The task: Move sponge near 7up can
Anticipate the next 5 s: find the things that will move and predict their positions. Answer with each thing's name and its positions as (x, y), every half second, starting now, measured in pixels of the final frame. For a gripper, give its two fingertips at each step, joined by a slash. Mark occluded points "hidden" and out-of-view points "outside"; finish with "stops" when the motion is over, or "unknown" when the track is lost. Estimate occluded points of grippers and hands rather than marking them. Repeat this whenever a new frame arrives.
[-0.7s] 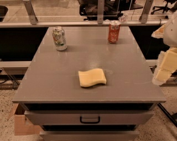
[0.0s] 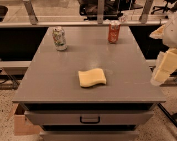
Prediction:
yellow sponge: (92, 78) (92, 78) (92, 78) (92, 78) (92, 78) (92, 78) (90, 84) (88, 84) (88, 76) (90, 62) (89, 49)
robot gripper: (150, 36)/(153, 83) (134, 40)/(141, 86) (118, 44)/(128, 88) (108, 51)/(117, 91) (98, 58)/(105, 95) (94, 63)/(98, 96) (88, 73)/(91, 88) (86, 74)/(88, 86) (86, 67)/(87, 77) (89, 54)/(88, 63) (90, 41)/(87, 48)

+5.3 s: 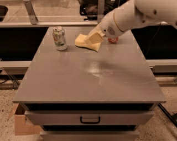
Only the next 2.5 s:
yellow sponge: (88, 43) (82, 45) (76, 46) (78, 47) (77, 48) (75, 52)
robot gripper: (89, 35)/(85, 41) (82, 37)/(78, 42) (75, 39)/(71, 44) (75, 40)/(73, 43) (73, 41)/(71, 44) (75, 42)/(68, 51)

